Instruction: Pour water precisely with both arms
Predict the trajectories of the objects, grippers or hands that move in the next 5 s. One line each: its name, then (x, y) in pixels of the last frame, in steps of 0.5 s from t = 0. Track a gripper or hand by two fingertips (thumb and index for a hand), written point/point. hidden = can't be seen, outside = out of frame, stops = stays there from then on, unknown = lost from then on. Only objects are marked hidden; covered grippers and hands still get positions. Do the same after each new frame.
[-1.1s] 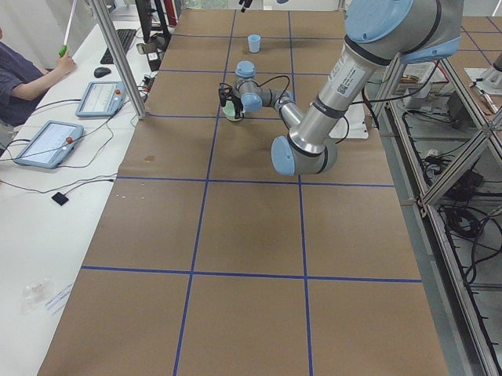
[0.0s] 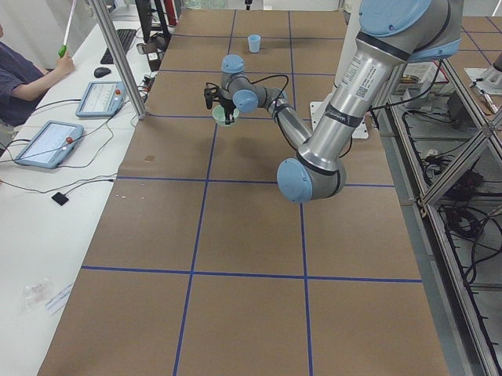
pale green bowl: (225, 115) (225, 142) (224, 169) (226, 187) (229, 197) (229, 197) hidden hidden (229, 197) stops
long stick with green handle: (69, 26) (70, 26) (72, 26) (73, 27) (74, 27) (64, 27) (50, 27) (34, 27) (22, 29) (22, 31) (29, 32)
human hand (on green handle) on the right: (63, 55)/(67, 54) (63, 55)/(68, 54) (63, 55)/(68, 54) (64, 55)/(69, 54) (63, 56)/(68, 55) (55, 57)/(60, 55) (45, 57)/(49, 55) (32, 57)/(37, 54) (27, 58)/(32, 54) (29, 60)/(34, 57) (33, 65)/(39, 62)
robot's left gripper: (228, 124)/(228, 123) (218, 154)/(218, 154) (221, 180)/(221, 179) (228, 200)/(228, 200) (229, 206)/(229, 204) (226, 213)/(227, 196) (211, 227)/(215, 204) (200, 260)/(208, 235) (203, 279)/(213, 252) stops
robot's right gripper: (248, 11)/(247, 5) (254, 12)/(253, 6) (256, 7)/(254, 1) (255, 3)/outside stops

